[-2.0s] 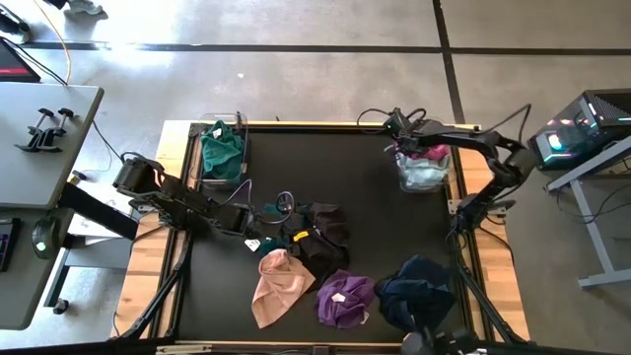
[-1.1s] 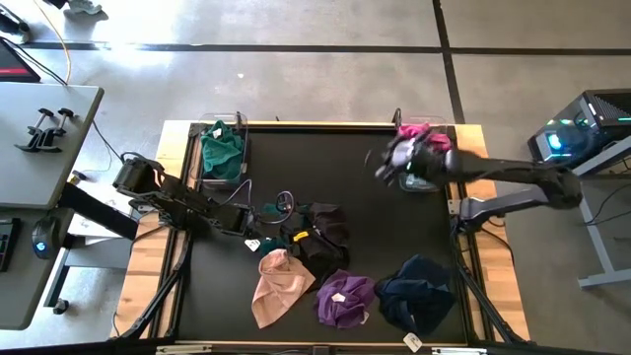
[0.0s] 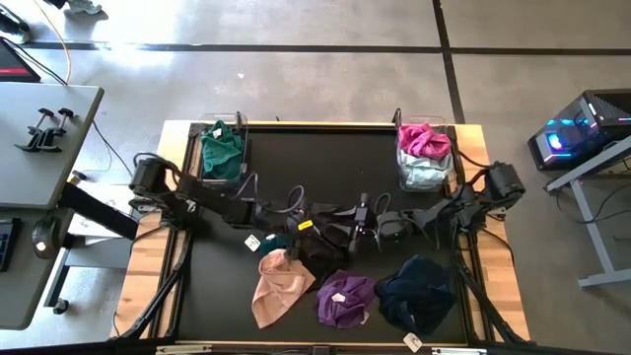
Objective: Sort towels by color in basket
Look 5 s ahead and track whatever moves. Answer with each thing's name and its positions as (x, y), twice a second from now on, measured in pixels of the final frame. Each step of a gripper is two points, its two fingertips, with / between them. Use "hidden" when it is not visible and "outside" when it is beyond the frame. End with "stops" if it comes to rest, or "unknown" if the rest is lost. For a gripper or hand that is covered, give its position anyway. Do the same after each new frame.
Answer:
black towel: (318, 243) (323, 241) (310, 209) (279, 176) (244, 156) (228, 147) stops
left gripper: (314, 213)/(309, 240) (330, 224)/(328, 237) (307, 203)/(308, 208) (274, 173)/(276, 178) (246, 152)/(249, 156) (233, 142)/(237, 146) (222, 130)/(237, 139) (230, 131)/(241, 138) (232, 135)/(239, 140) (232, 129)/(238, 133) (235, 141)/(240, 144)
right gripper: (326, 226)/(331, 211) (329, 223)/(332, 211) (333, 217)/(335, 208) stops

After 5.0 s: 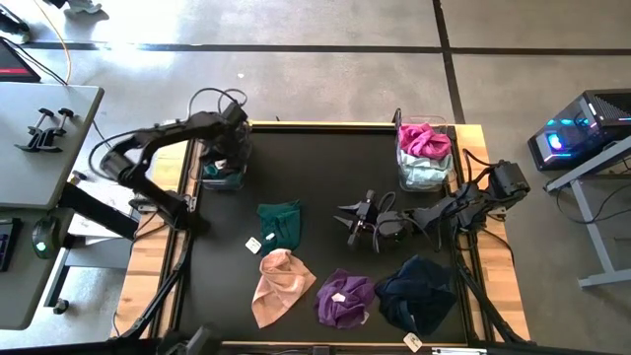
dark green towel: (278, 229) (278, 229) (278, 229) (278, 229) (278, 229) (278, 229) (278, 229) (284, 226) (292, 222) (290, 207) (248, 163)
left gripper: (235, 141)/(240, 144) (236, 133)/(241, 136) (231, 132)/(236, 135) (234, 141)/(239, 144) (240, 140)/(244, 146) (267, 159)/(263, 181) (278, 209)/(266, 233) (285, 228)/(276, 246) (287, 231)/(286, 237) (279, 212)/(280, 217) (243, 176)/(247, 179)
right gripper: (333, 217)/(337, 206) (333, 217)/(337, 206) (333, 217)/(337, 206) (334, 217)/(338, 207) (334, 217)/(338, 207) (334, 217)/(338, 207) (334, 217)/(338, 207) (334, 216)/(338, 206) (338, 215)/(342, 205) (353, 214)/(357, 203) (355, 218)/(359, 207)

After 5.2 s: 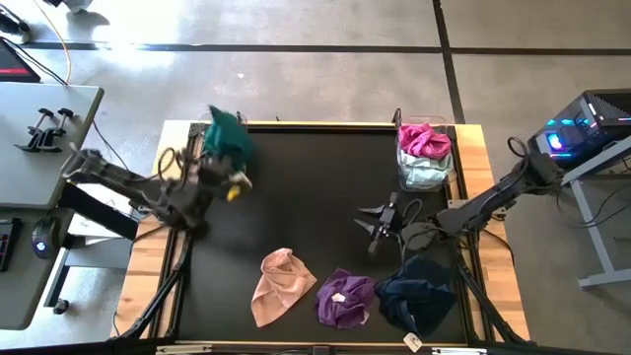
dark green towel: (229, 141) (224, 132) (225, 143) (226, 154) stops
left gripper: (228, 156)/(233, 159) (229, 139)/(234, 143) (225, 140)/(237, 146) (221, 141)/(240, 149) (228, 141)/(240, 147) (232, 142)/(239, 147) (227, 128)/(233, 132) (234, 142)/(239, 146) (231, 138)/(235, 141) (227, 133)/(232, 137) (236, 152)/(239, 156)

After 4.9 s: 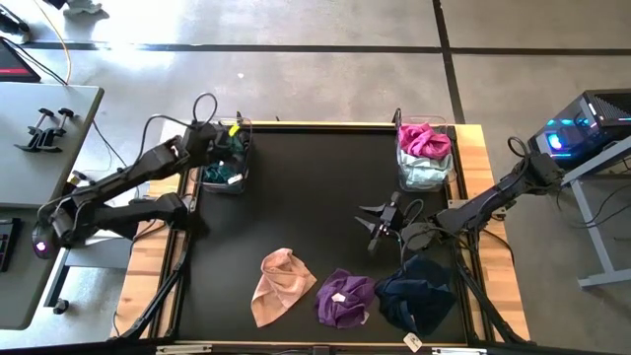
peach towel: (280, 286) (280, 286) (280, 286) (280, 286) (280, 286) (280, 286) (280, 286) (288, 270) (299, 249) (325, 214) (346, 193)
left gripper: (233, 146)/(237, 150) (245, 169)/(247, 174) (253, 181)/(253, 186) (251, 172)/(251, 177) (273, 179)/(267, 200) (275, 182)/(272, 203) (277, 184)/(275, 204) (271, 182)/(270, 203) (262, 180)/(261, 203) stops
right gripper: (355, 217)/(359, 206) (355, 217)/(359, 206) (355, 217)/(359, 206) (355, 217)/(359, 206) (344, 229)/(347, 217) (320, 247)/(316, 234) (295, 266)/(284, 252) (293, 257)/(284, 245) (300, 237)/(295, 230) (329, 208)/(328, 203) (358, 190)/(358, 184)

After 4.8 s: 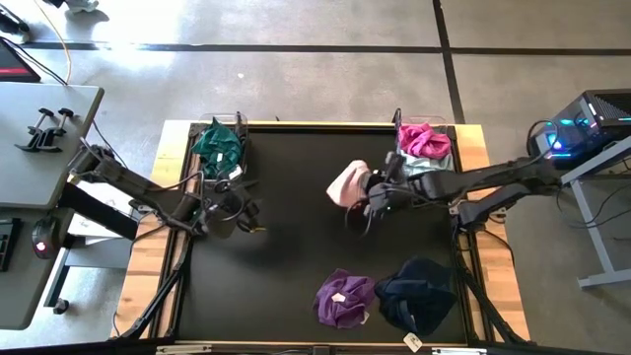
peach towel: (351, 184) (335, 209) (343, 212) (346, 211) (345, 210) (341, 208) (338, 210) (335, 212) (333, 213) (332, 215) (333, 220)
left gripper: (260, 179)/(261, 202) (265, 181)/(267, 203) (278, 190)/(278, 209) (306, 197)/(304, 216) (321, 202)/(319, 219) (328, 205)/(325, 220) (328, 204)/(326, 216) (328, 204)/(327, 211) (328, 203)/(328, 208) (328, 206)/(328, 210) (326, 211)/(326, 216)
right gripper: (363, 184)/(363, 178) (349, 201)/(348, 195) (357, 208)/(356, 200) (368, 215)/(369, 207) (364, 215)/(364, 208) (349, 211)/(349, 205) (343, 216)/(343, 208) (336, 222)/(336, 211) (332, 230)/(331, 215) (329, 220)/(328, 214) (327, 222)/(325, 215)

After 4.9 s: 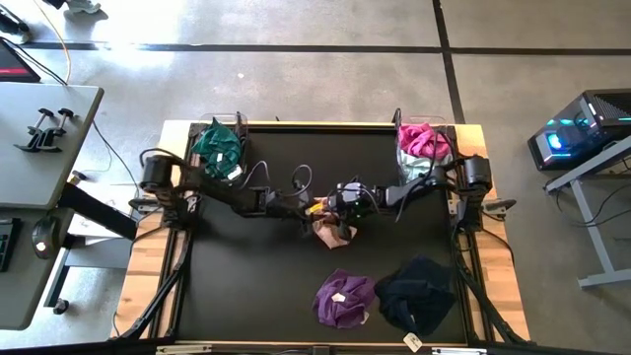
peach towel: (333, 221) (332, 218) (330, 214) (330, 213) (329, 212) (327, 212) (325, 209) (341, 193) (404, 159) (426, 147) (426, 149)
left gripper: (325, 211)/(325, 216) (327, 211)/(326, 216) (328, 211)/(327, 217) (328, 210)/(327, 216) (328, 209)/(327, 215) (328, 209)/(327, 215) (325, 204)/(324, 215) (316, 200)/(314, 219) (311, 211)/(306, 231) stops
right gripper: (326, 223)/(324, 216) (329, 218)/(327, 211) (332, 213)/(330, 206) (338, 213)/(336, 202) (337, 217)/(335, 203) (329, 218)/(328, 207) (328, 211)/(327, 205) (345, 197)/(346, 192) (404, 167)/(407, 163) (423, 154)/(428, 149) (418, 156)/(428, 148)

